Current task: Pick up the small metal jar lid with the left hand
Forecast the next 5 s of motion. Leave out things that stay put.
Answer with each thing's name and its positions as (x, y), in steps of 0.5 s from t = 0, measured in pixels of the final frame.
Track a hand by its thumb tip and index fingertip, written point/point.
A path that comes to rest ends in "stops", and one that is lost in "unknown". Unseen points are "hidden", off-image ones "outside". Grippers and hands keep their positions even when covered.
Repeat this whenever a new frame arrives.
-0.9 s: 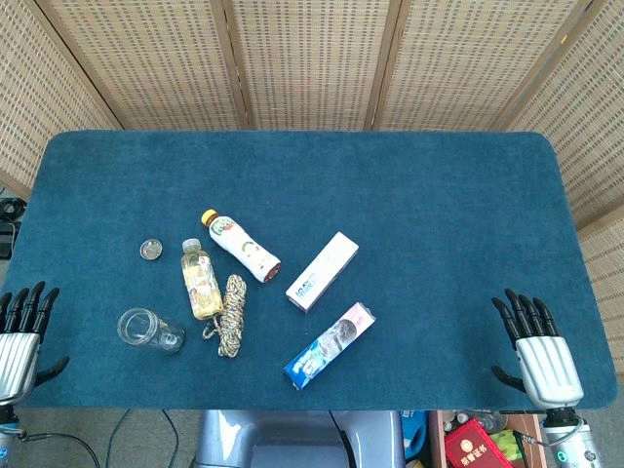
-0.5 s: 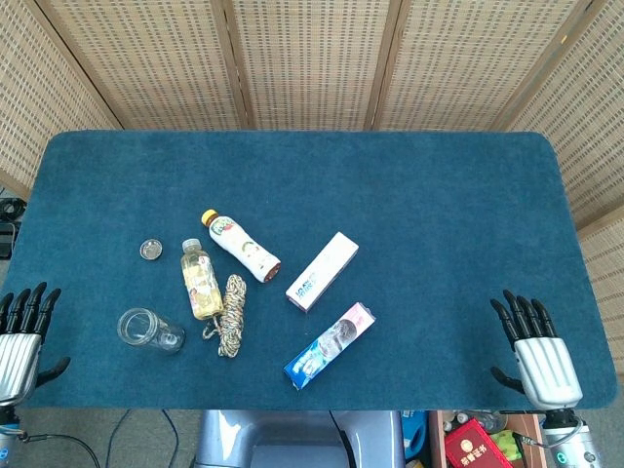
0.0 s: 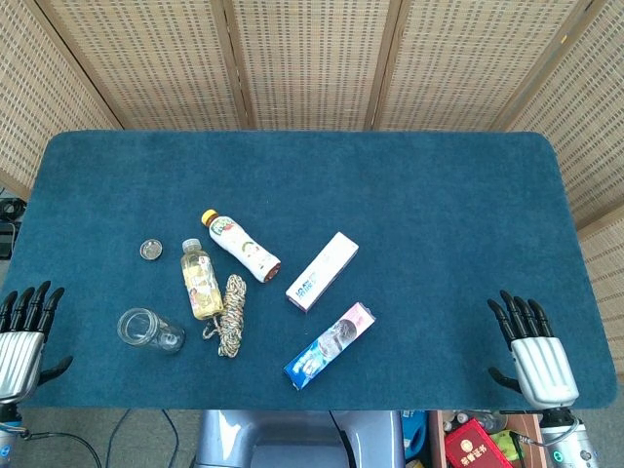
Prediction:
left hand: (72, 357)/(63, 289) (71, 344)/(63, 274) (72, 311)/(72, 241) (86, 270)/(93, 234) (102, 254)/(107, 235) (119, 254)/(123, 239) (133, 253)/(136, 242) (145, 250)/(147, 242) stops
right hand: (489, 369)/(488, 300) (490, 369)/(489, 300) (492, 367)/(492, 299) (493, 366)/(492, 298) (494, 365)/(495, 297) (497, 363)/(499, 294) stops

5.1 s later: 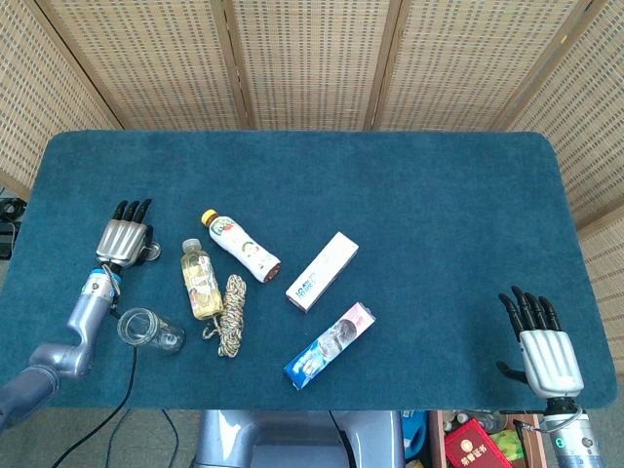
small round metal lid: (149, 251) (138, 245) (115, 241) (96, 247) (124, 284) (137, 312) (140, 324) stops
left hand: (147, 250)/(148, 246) (136, 244)/(136, 240) (110, 239)/(111, 235) (90, 246)/(91, 240) (118, 283)/(120, 278) (131, 311)/(134, 305) (136, 323)/(138, 317) (131, 324)/(134, 318) (128, 323)/(131, 317) (129, 321)/(134, 312) (129, 320)/(140, 301)

